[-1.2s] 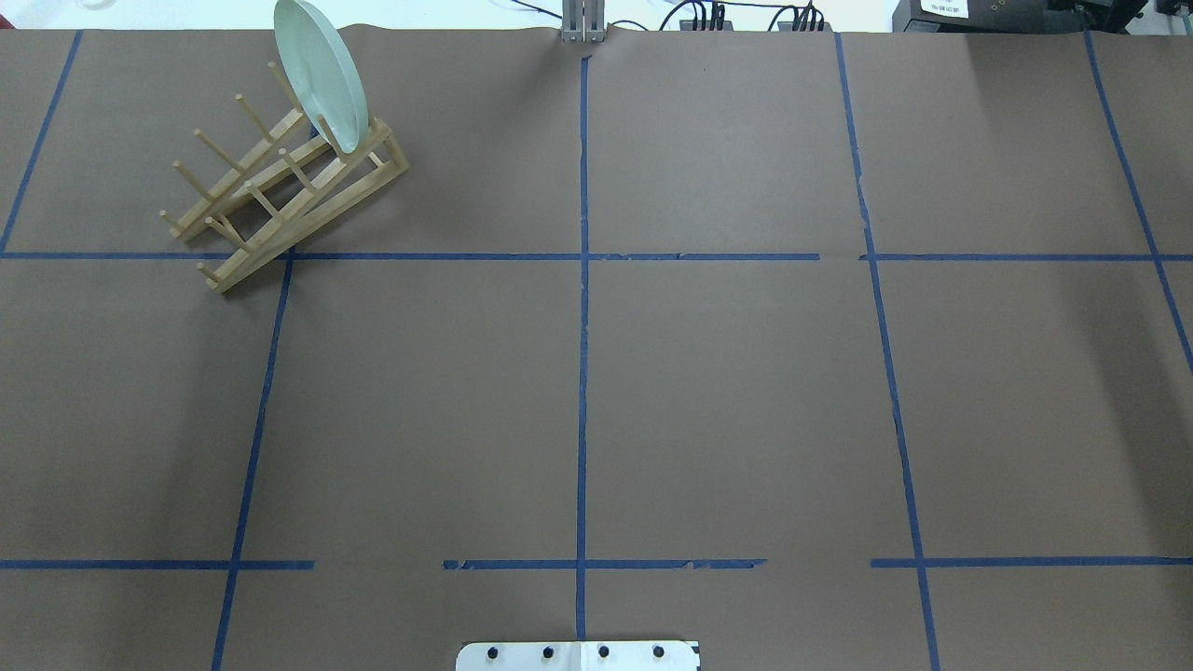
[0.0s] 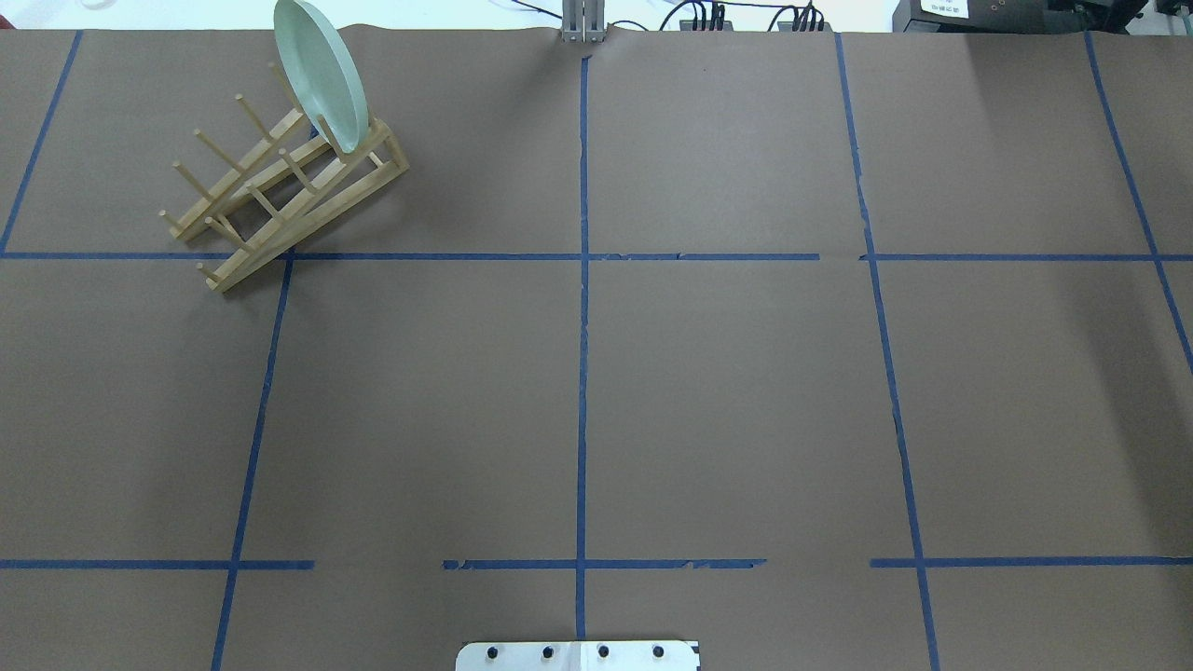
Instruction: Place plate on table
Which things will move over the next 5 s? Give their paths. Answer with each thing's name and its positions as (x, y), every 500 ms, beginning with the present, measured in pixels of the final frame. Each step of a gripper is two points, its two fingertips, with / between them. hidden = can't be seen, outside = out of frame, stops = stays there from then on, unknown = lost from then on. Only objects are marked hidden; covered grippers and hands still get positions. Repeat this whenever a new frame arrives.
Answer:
pale green plate: (321, 73) (321, 73) (321, 73) (321, 73) (321, 73) (314, 64) (296, 40) (278, 15) (296, 51) (344, 188) (350, 294)
robot's left gripper: outside outside/(22, 15) (170, 55)/(219, 6) (269, 51)/outside (313, 54)/(347, 3) (333, 31)/(336, 26) outside outside outside (404, 154)/(409, 153) (412, 284)/(416, 284)

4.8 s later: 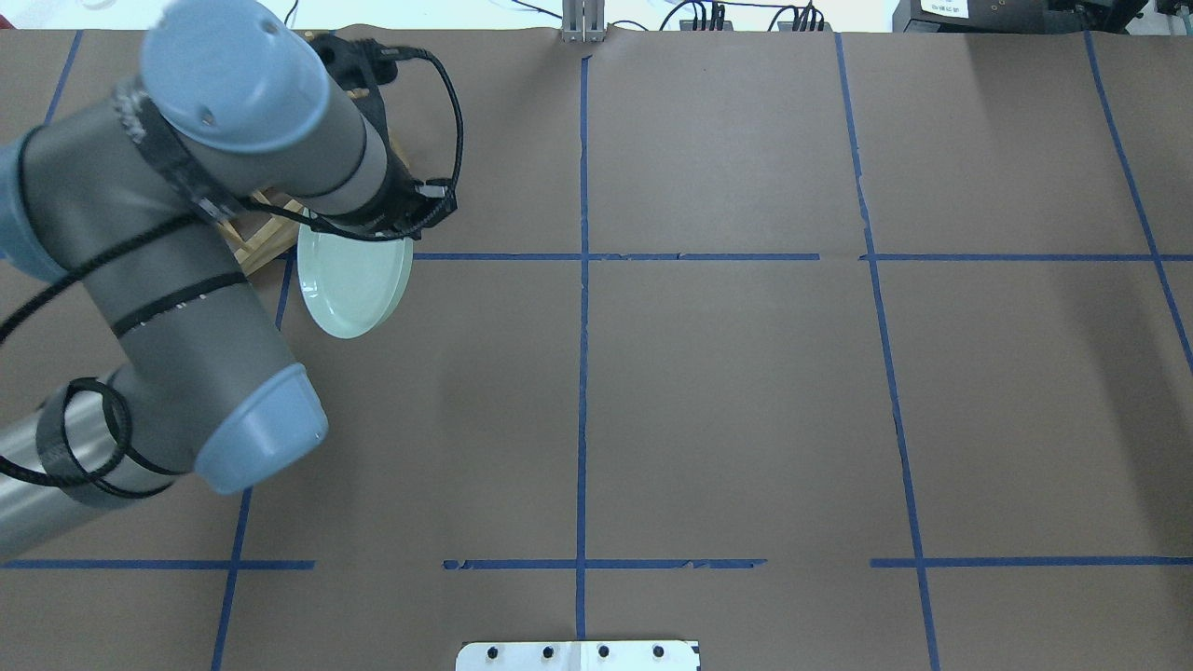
pale green plate: (354, 261) (346, 325) (341, 349) (335, 373) stops
robot's left gripper: (411, 230)/(416, 229) (415, 332)/(419, 333) (406, 373)/(410, 374) (383, 370)/(423, 386) (355, 281)/(434, 309) (190, 75)/(271, 121) (1, 46)/(79, 84) outside outside outside outside

